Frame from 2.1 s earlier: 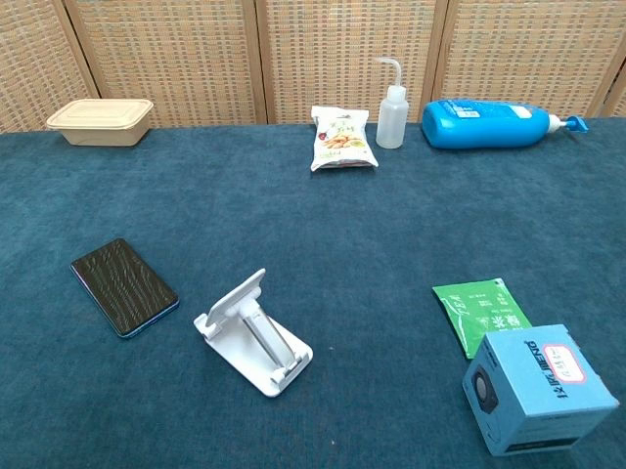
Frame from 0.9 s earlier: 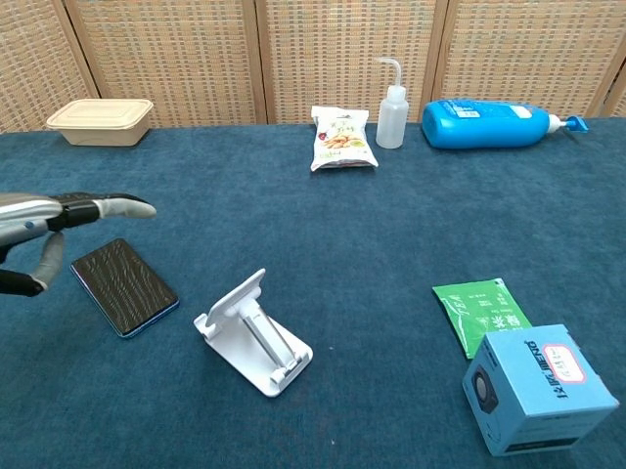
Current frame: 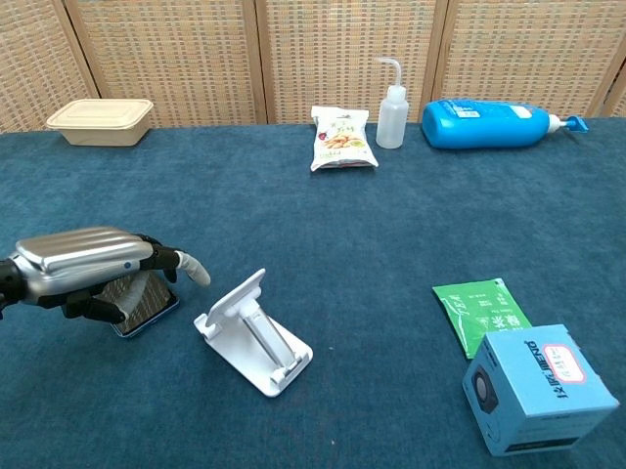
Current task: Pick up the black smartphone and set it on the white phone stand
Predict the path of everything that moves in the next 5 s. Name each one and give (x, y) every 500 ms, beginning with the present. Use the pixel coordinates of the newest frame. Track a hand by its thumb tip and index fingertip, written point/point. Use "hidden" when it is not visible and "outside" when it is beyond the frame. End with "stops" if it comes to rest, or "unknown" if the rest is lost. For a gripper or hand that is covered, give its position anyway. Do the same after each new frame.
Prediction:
black smartphone with blue back: (124, 286) (124, 286) (105, 289) (78, 291) (78, 291) (78, 291) (79, 292) (87, 302) (99, 317) (103, 321) (103, 321)
five-fingered robot hand: (145, 273)/(207, 283) (152, 283)/(213, 298) (100, 298)/(167, 314) (26, 296)/(98, 305) (2, 242)/(64, 207) (12, 214)/(77, 190) (39, 230)/(100, 205) (76, 243)/(139, 217) (124, 266)/(193, 236) (152, 304)/(199, 231) (118, 334)/(160, 220)

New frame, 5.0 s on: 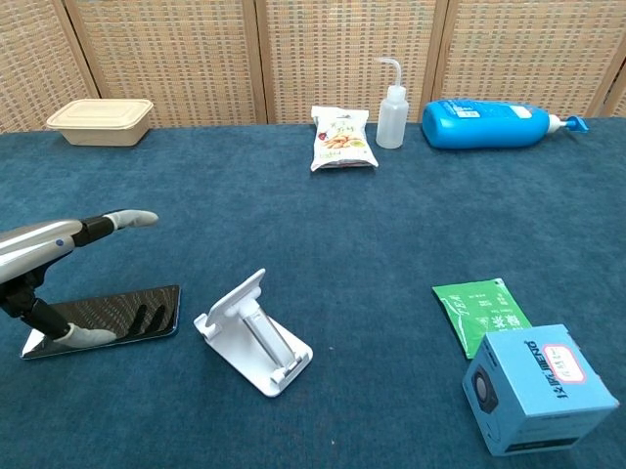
black smartphone with blue back: (103, 321) (103, 321) (103, 321) (103, 321) (101, 324) (104, 323) (116, 296) (130, 254) (184, 229) (220, 227) (239, 236)
five-fingered robot hand: (114, 336)/(156, 219) (108, 347)/(131, 238) (127, 346)/(147, 243) (136, 349)/(154, 259) (137, 349)/(154, 276) (142, 344)/(153, 275) (151, 314)/(162, 249) (160, 271)/(175, 208) (196, 250)/(229, 183) (211, 253)/(264, 178) (219, 265)/(281, 184)

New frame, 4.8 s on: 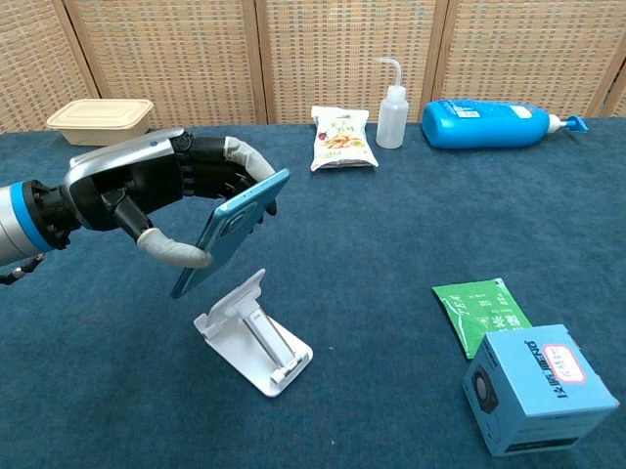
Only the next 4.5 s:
black smartphone with blue back: (231, 231) (251, 244) (251, 255) (243, 262) (237, 270) (239, 274) (237, 277) (234, 282) stops
five-fingered robot hand: (210, 260)/(273, 178) (233, 274)/(292, 193) (238, 286)/(290, 202) (231, 293)/(280, 209) (225, 301)/(274, 217) (229, 304)/(276, 223) (228, 307)/(277, 215) (226, 308)/(282, 172) (204, 263)/(250, 107) (148, 180)/(171, 0)

